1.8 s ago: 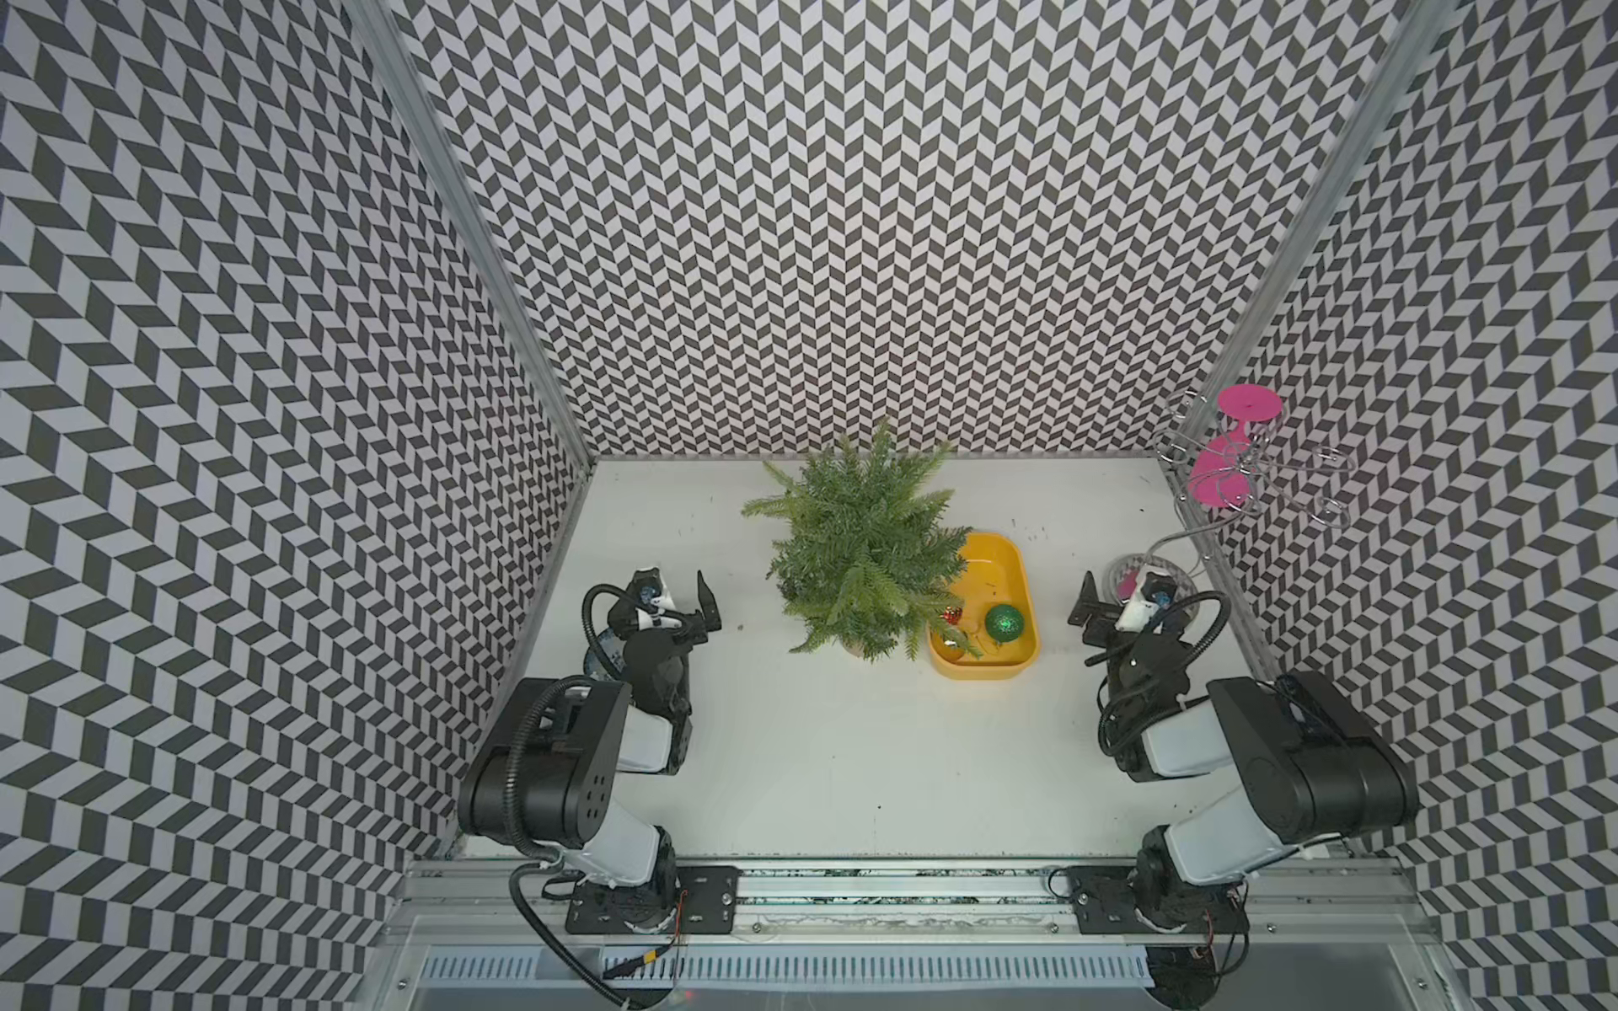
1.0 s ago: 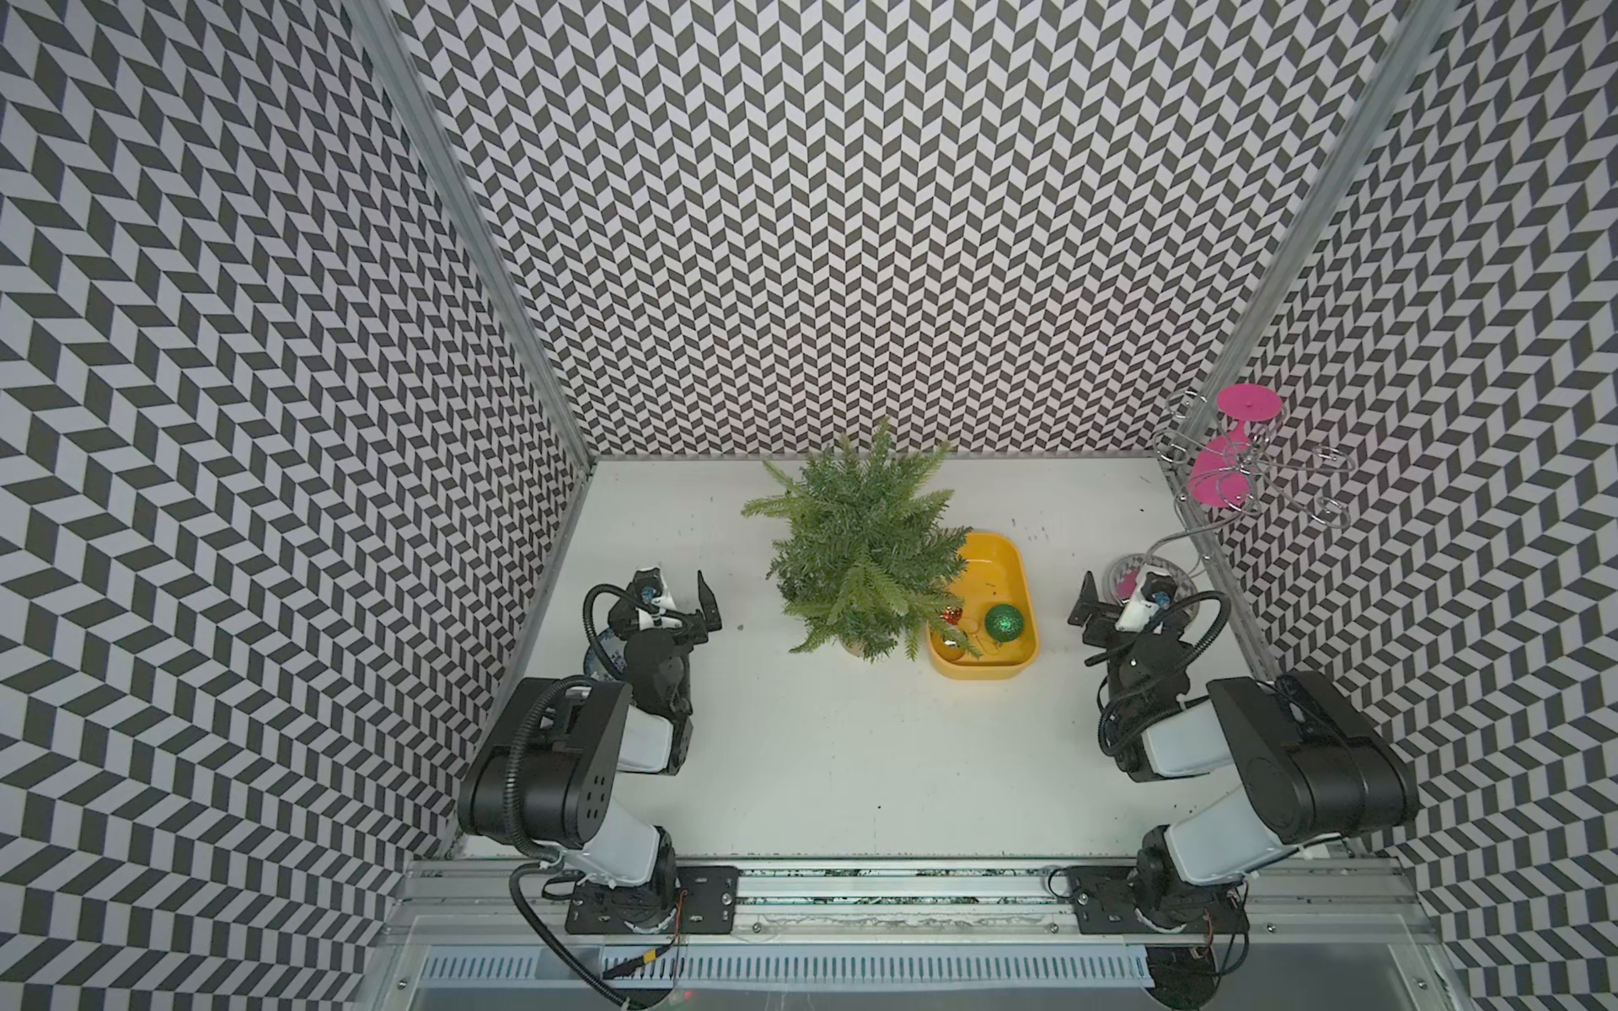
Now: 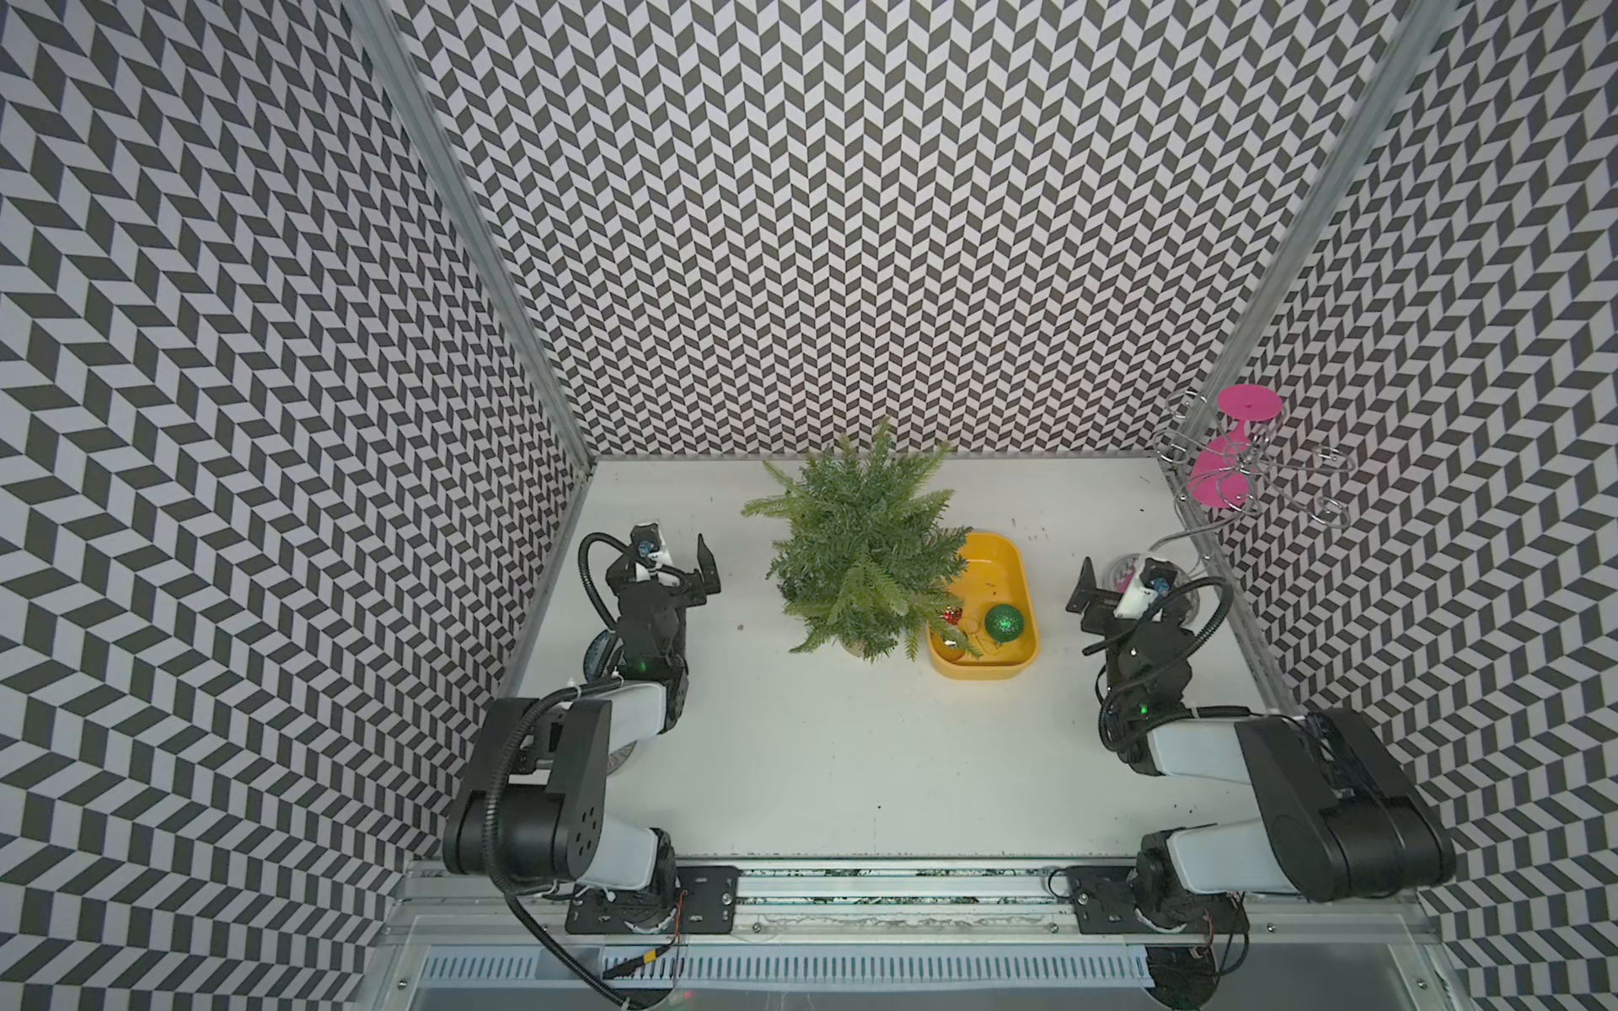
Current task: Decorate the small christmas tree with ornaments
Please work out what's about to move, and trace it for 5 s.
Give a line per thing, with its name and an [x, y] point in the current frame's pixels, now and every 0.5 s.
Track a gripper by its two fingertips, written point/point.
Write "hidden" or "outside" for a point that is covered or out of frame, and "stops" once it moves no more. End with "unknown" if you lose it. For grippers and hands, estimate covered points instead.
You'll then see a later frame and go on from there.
green glitter ball ornament: [1004, 622] [1004, 622] [1004, 622] [1004, 622] hidden hidden hidden hidden hidden hidden [1017, 474]
robot's left gripper: [635, 548]/[699, 539] [631, 536]/[681, 510] [715, 589]/[750, 572] [751, 629]/[787, 615] [756, 635]/[793, 621] [756, 636]/[793, 623] [757, 638]/[794, 625] [758, 639]/[794, 625] [732, 599]/[770, 585] [728, 533]/[759, 524] [750, 446]/[778, 449]
robot's right gripper: [1086, 560]/[1155, 573] [1072, 496]/[1120, 513] [1024, 543]/[1060, 555] [976, 595]/[1017, 601] [980, 614]/[1022, 619] [980, 624]/[1022, 628] [982, 620]/[1019, 623] [981, 611]/[1017, 614] [994, 559]/[1031, 565] [1002, 508]/[1038, 512] [993, 467]/[1026, 468]

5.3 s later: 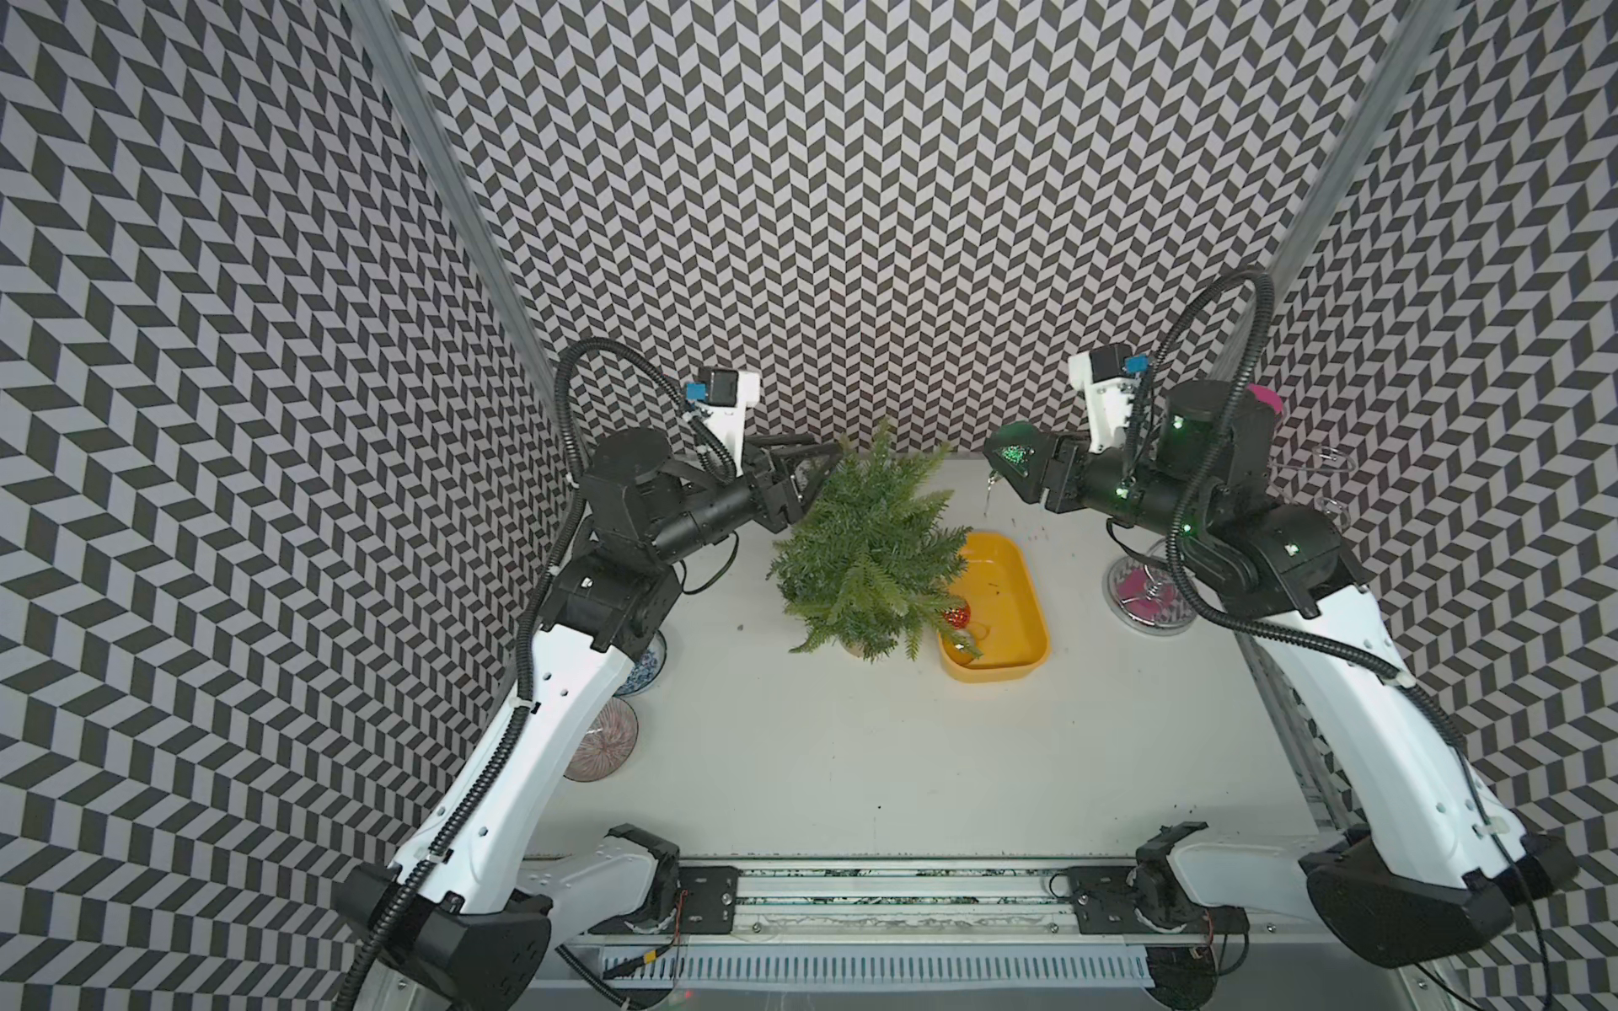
green glitter ball ornament: [1014, 450] [980, 452] [976, 447] [976, 447] [976, 447] [976, 447] [976, 447] [971, 449] [957, 455] [939, 462] [928, 470]
robot's left gripper: [815, 440]/[841, 450] [903, 470]/[930, 487] [927, 490]/[955, 507] [941, 500]/[960, 511] [946, 502]/[955, 508] [948, 500]/[960, 507] [954, 501]/[956, 502] [935, 493]/[936, 493] [913, 499]/[914, 499] [875, 498]/[877, 498] [870, 501]/[871, 502]
robot's right gripper: [986, 446]/[1018, 444] [950, 451]/[979, 448] [951, 445]/[980, 443] [951, 444]/[981, 443] [952, 443]/[981, 442] [952, 443]/[981, 443] [953, 441]/[982, 441] [949, 449]/[977, 449] [933, 451]/[958, 451] [915, 458]/[939, 458] [901, 466]/[926, 466]

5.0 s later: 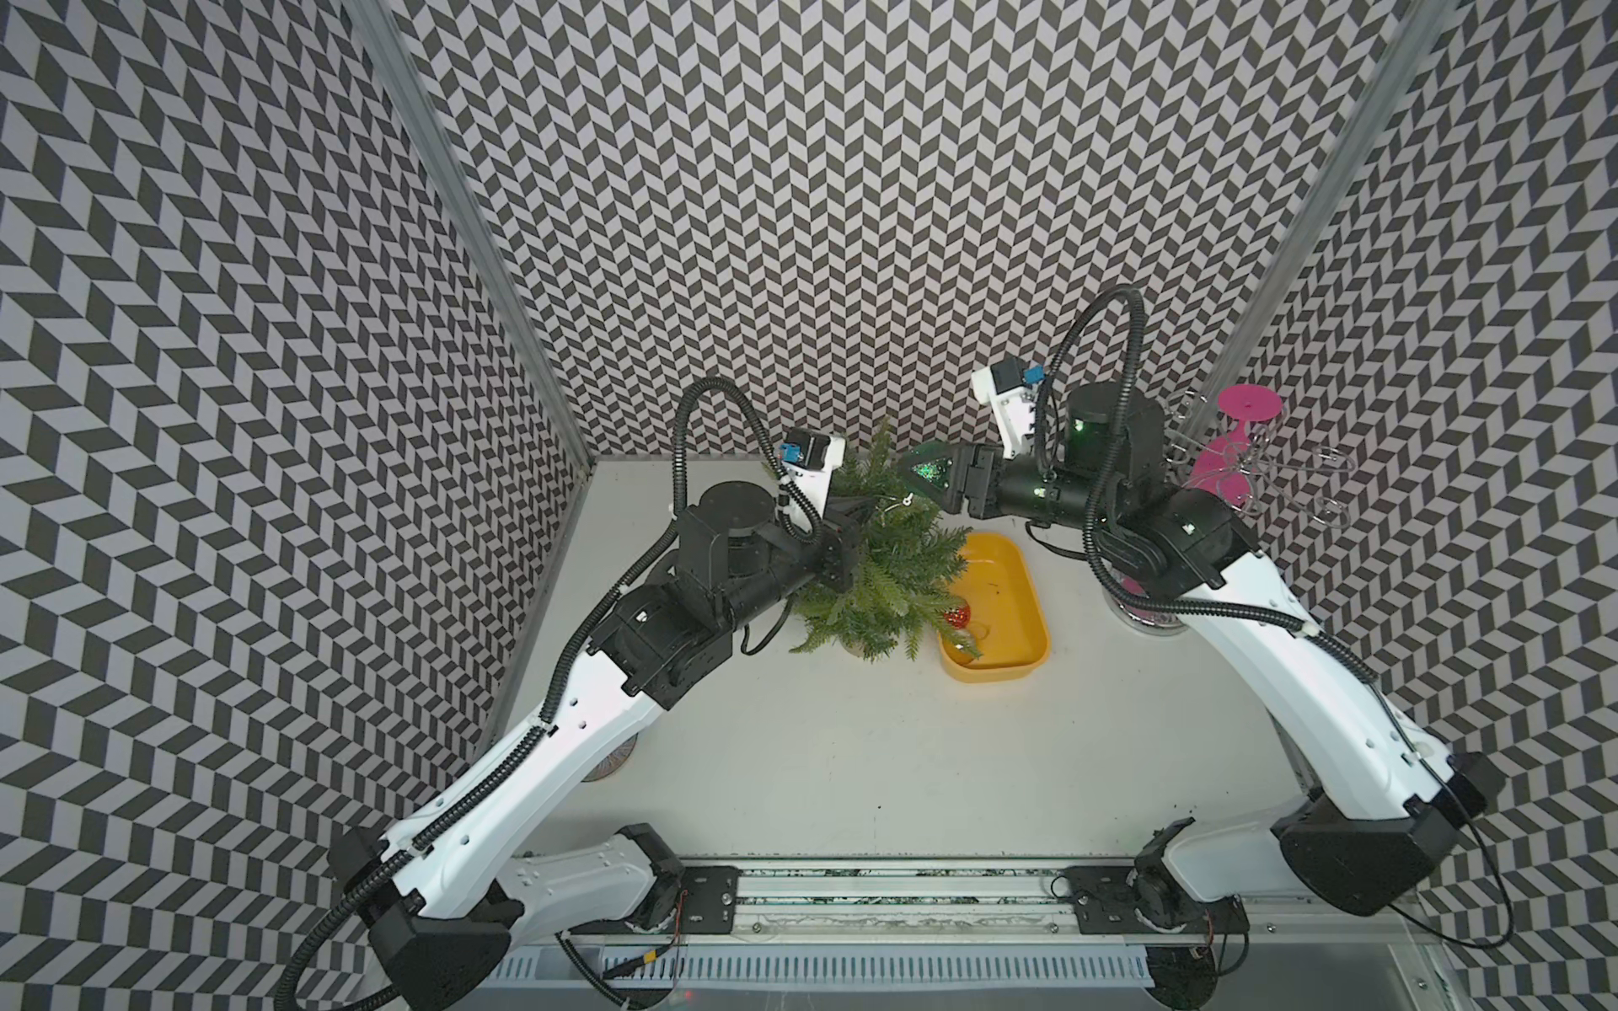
green glitter ball ornament: [928, 470] [920, 470] [920, 471] [920, 477] [920, 488] [923, 497] [923, 500] [924, 503] [927, 511] [937, 526] [934, 547]
robot's right gripper: [901, 466]/[926, 466] [896, 464]/[922, 464] [896, 466]/[923, 467] [896, 470]/[923, 471] [896, 484]/[923, 486] [900, 492]/[927, 495] [897, 495]/[923, 498] [898, 495]/[923, 499] [899, 503]/[925, 507] [903, 520]/[930, 525] [911, 535]/[936, 538]

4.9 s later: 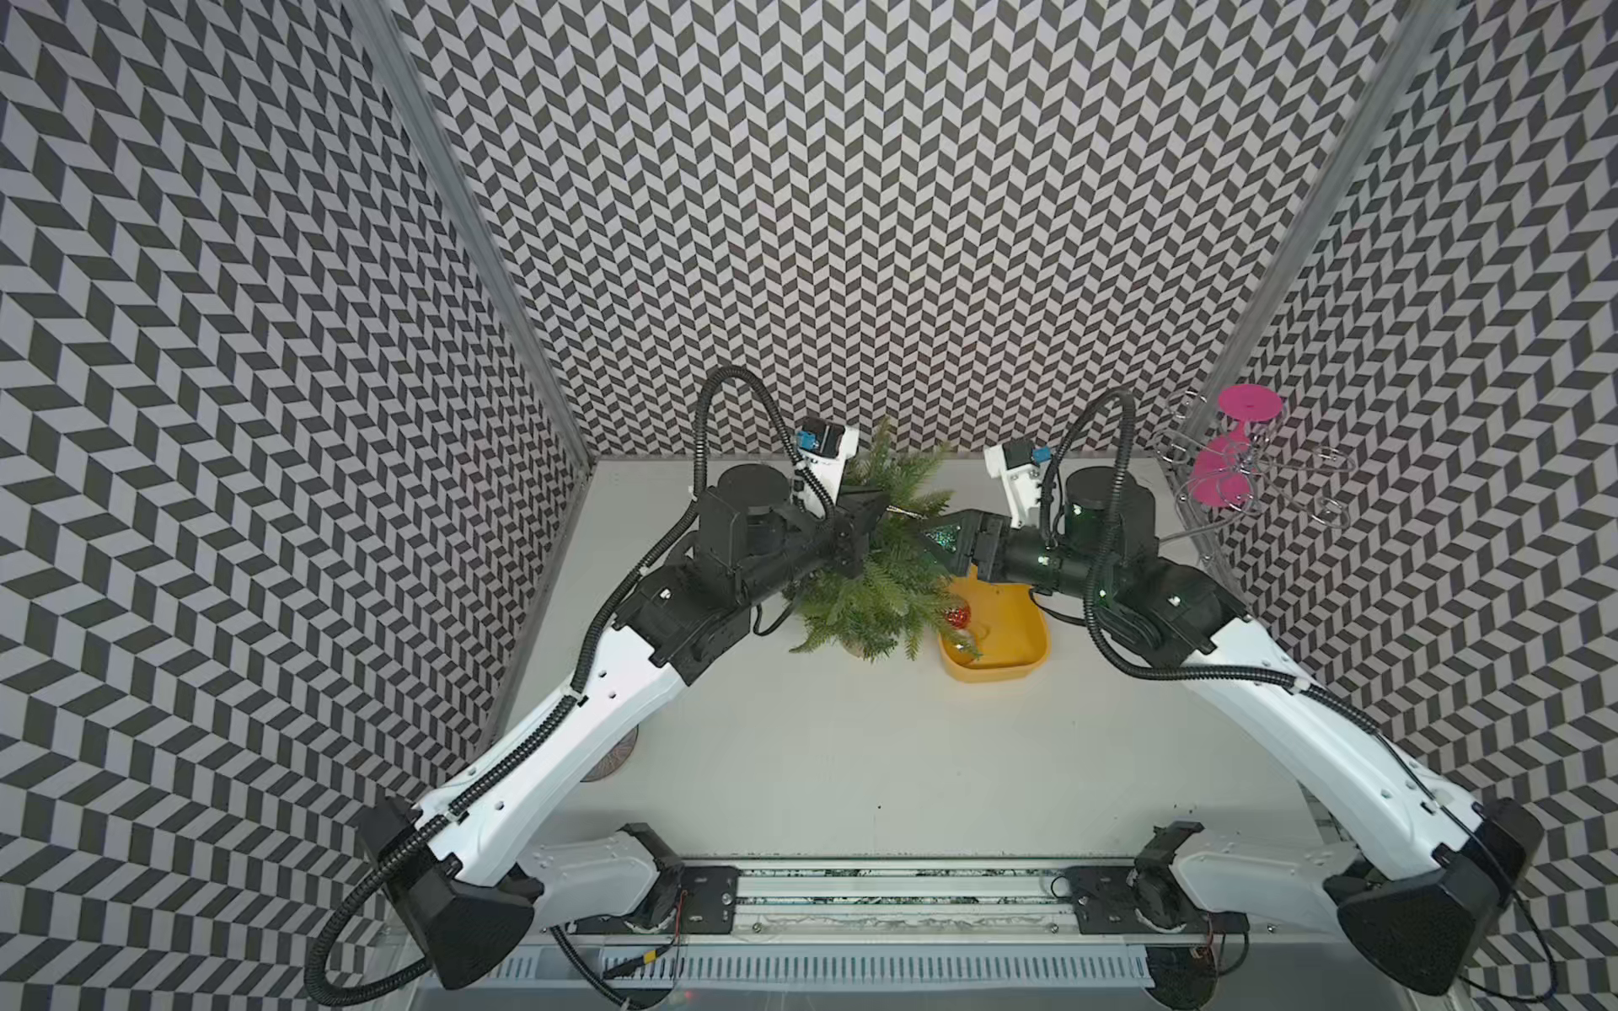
green glitter ball ornament: [946, 536] [899, 581] stops
robot's left gripper: [878, 493]/[889, 497] [877, 492]/[888, 497] [870, 486]/[893, 495] [851, 478]/[882, 491] [803, 531]/[834, 545] [798, 574]/[830, 588] stops
robot's right gripper: [912, 530]/[939, 534] [909, 559]/[928, 556] [920, 562]/[942, 559] [988, 535]/[1013, 541] [985, 585]/[1015, 593] [959, 613]/[991, 620] [945, 606]/[981, 612] stops

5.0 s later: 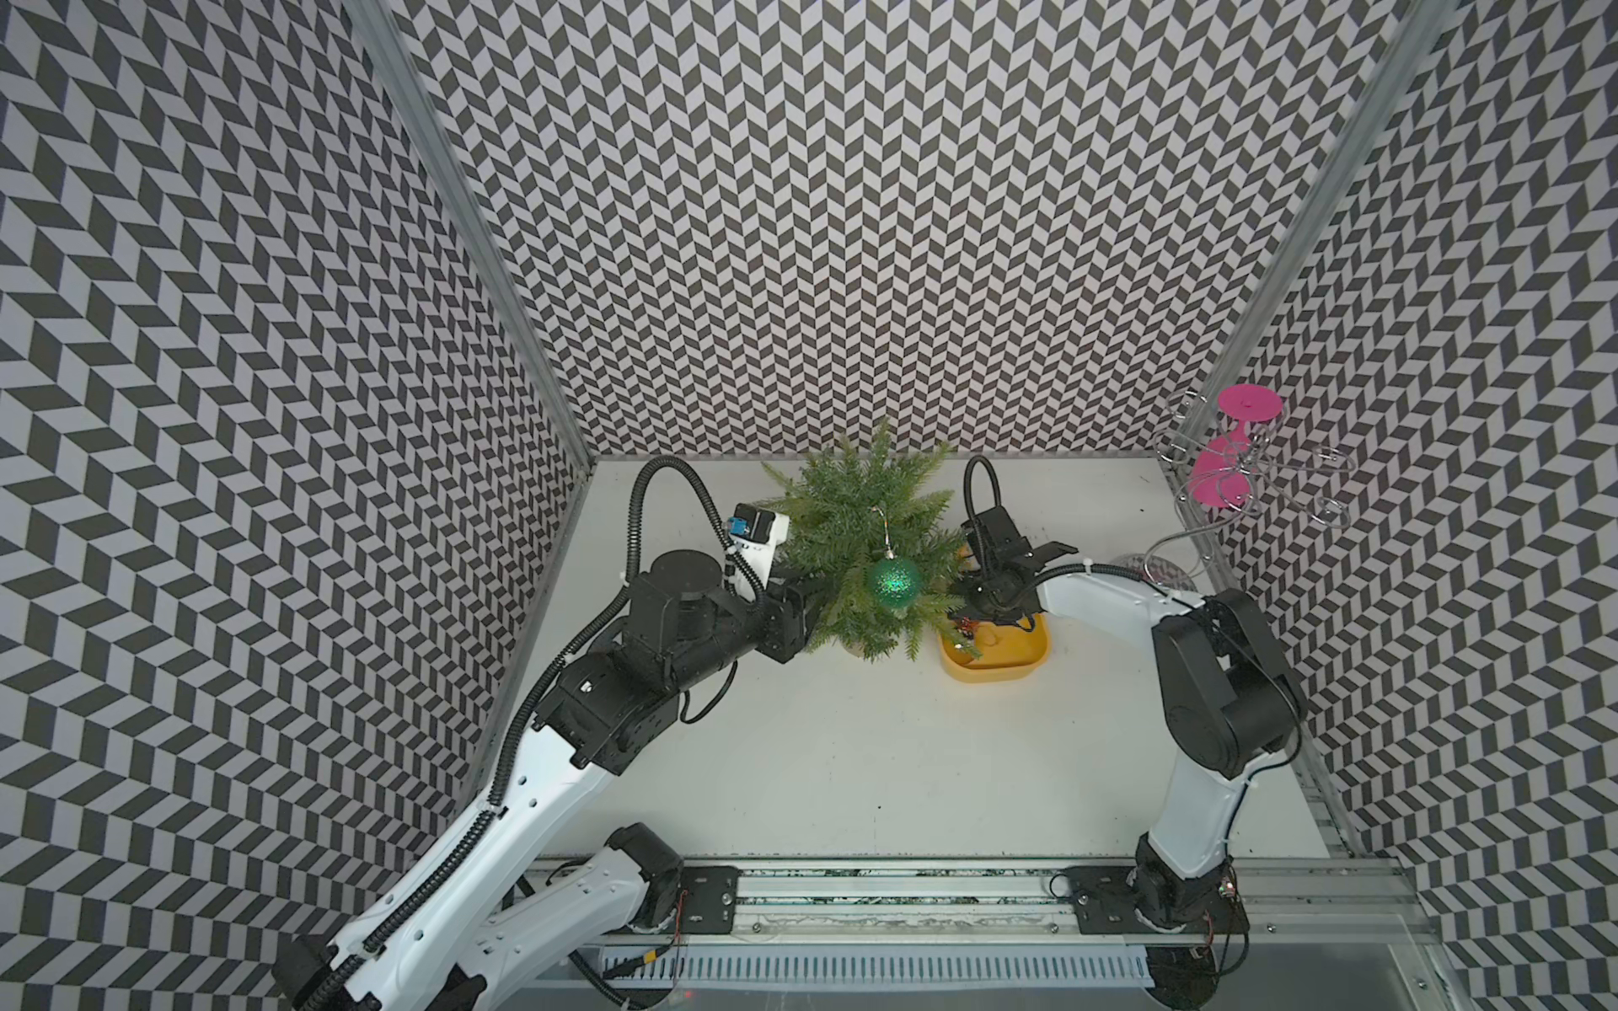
red ball ornament: [963, 617] [978, 581] [1008, 528] [1003, 484] [976, 448] [948, 412] [907, 408] [891, 420] [898, 437] [913, 442] [923, 450]
robot's left gripper: [801, 575]/[832, 588] [808, 555]/[839, 569] [818, 528]/[850, 543] [828, 517]/[859, 532] [826, 514]/[858, 528] [819, 510]/[852, 521] stops
robot's right gripper: [947, 604]/[980, 606] [970, 570]/[1004, 577] [992, 520]/[1026, 528] [992, 472]/[1022, 479] [981, 428]/[1006, 432] [933, 388]/[953, 391] [883, 386]/[899, 389] [873, 394]/[890, 398] [881, 418]/[898, 421] [897, 423]/[913, 426] [908, 428]/[925, 432]

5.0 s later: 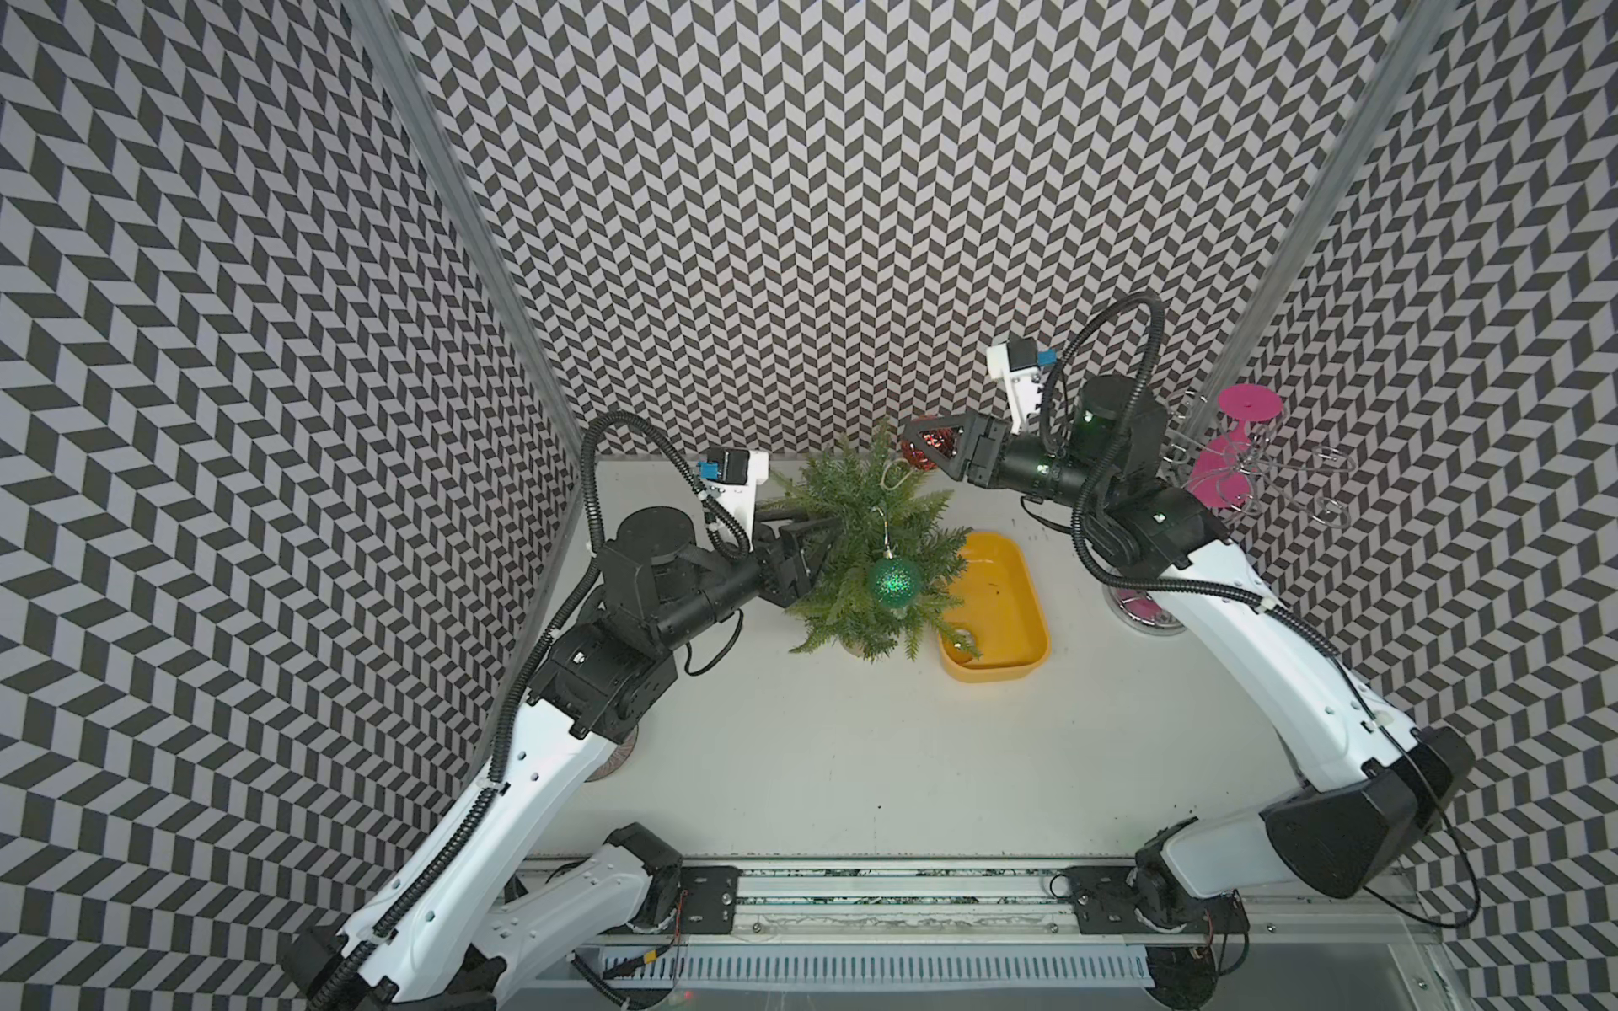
red ball ornament: [923, 450] [936, 461] [945, 476] [948, 490] [948, 493] [948, 493] [948, 495] [946, 505] [941, 520] [934, 527] [930, 531]
robot's left gripper: [809, 514]/[840, 523] [810, 514]/[841, 523] [826, 506]/[857, 515] [879, 444]/[910, 453] [890, 457]/[916, 464] [892, 458]/[916, 465] [900, 462]/[903, 462] [899, 461]/[901, 461] [899, 461]/[900, 461] [898, 460]/[900, 461] [868, 447]/[898, 455]
robot's right gripper: [908, 428]/[925, 432] [923, 438]/[938, 443] [936, 466]/[947, 474] [938, 468]/[944, 476] [940, 469]/[945, 477] [940, 471]/[945, 479] [940, 472]/[945, 480] [939, 480]/[943, 489] [940, 496]/[944, 506] [950, 508]/[958, 516] [984, 521]/[1002, 530]

